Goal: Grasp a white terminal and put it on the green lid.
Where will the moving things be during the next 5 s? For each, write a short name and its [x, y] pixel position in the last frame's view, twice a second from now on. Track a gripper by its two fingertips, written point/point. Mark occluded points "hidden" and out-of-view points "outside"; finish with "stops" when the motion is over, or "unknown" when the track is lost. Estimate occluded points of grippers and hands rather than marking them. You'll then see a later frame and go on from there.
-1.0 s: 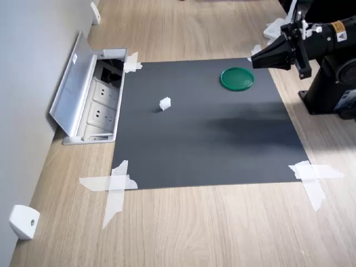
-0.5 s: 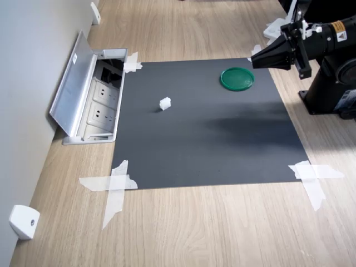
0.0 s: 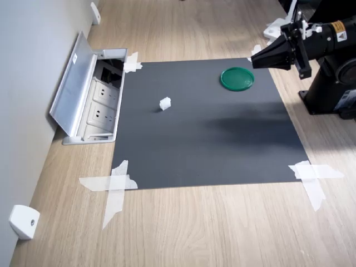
white terminal: [165, 103] [165, 103] [165, 103] [165, 103] [165, 103] [165, 103] [165, 103] [165, 100] [165, 94] [190, 88] [253, 83]
black robot gripper: [251, 60]/[253, 65] [251, 60]/[253, 65] [245, 57]/[247, 61] [239, 54]/[242, 58] [196, 69]/[200, 76] [185, 82]/[188, 90] [173, 95]/[176, 105] [168, 97]/[170, 106] [167, 92]/[169, 99] [190, 87]/[193, 92] [252, 82]/[256, 87]

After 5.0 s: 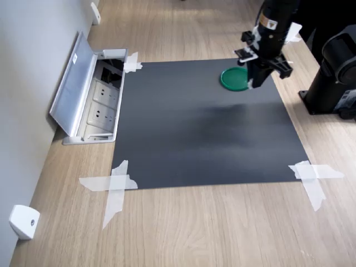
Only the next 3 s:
white terminal: [253, 83] [255, 74] [244, 76] [238, 75] stops
black robot gripper: [252, 82]/[256, 87] [254, 73]/[258, 78] [242, 75]/[246, 80] [236, 73]/[240, 79] [238, 59]/[242, 65] [246, 37]/[249, 43] [254, 14]/[257, 21]

